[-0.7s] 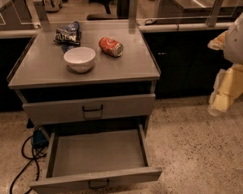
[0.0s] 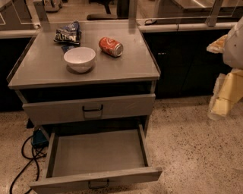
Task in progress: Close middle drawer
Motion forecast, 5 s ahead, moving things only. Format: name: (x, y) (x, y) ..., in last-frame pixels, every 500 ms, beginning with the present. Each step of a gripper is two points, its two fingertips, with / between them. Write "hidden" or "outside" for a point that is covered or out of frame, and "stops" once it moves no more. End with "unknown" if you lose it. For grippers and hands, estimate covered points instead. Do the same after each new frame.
robot gripper: (207, 49)/(213, 117) (196, 78)/(204, 151) (184, 107)/(194, 185) (171, 141)/(179, 192) (168, 157)/(176, 192) (168, 161)/(175, 192) (164, 161)/(170, 192) (163, 162)/(168, 192) (164, 172)/(169, 192) (161, 183)/(166, 192) (156, 189)/(161, 192)

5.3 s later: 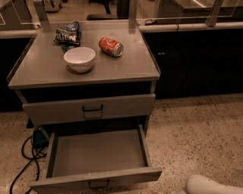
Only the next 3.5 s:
gray drawer with black handle: (97, 160) (97, 159) (97, 158) (97, 153) (96, 143) (97, 141) (98, 138) (97, 132)
robot gripper: (155, 192)/(159, 192) (147, 185)/(151, 192) (138, 179)/(143, 192) (130, 170)/(135, 192) (120, 158)/(127, 192) (121, 155)/(128, 192) (123, 149)/(128, 186) (122, 143)/(127, 179)

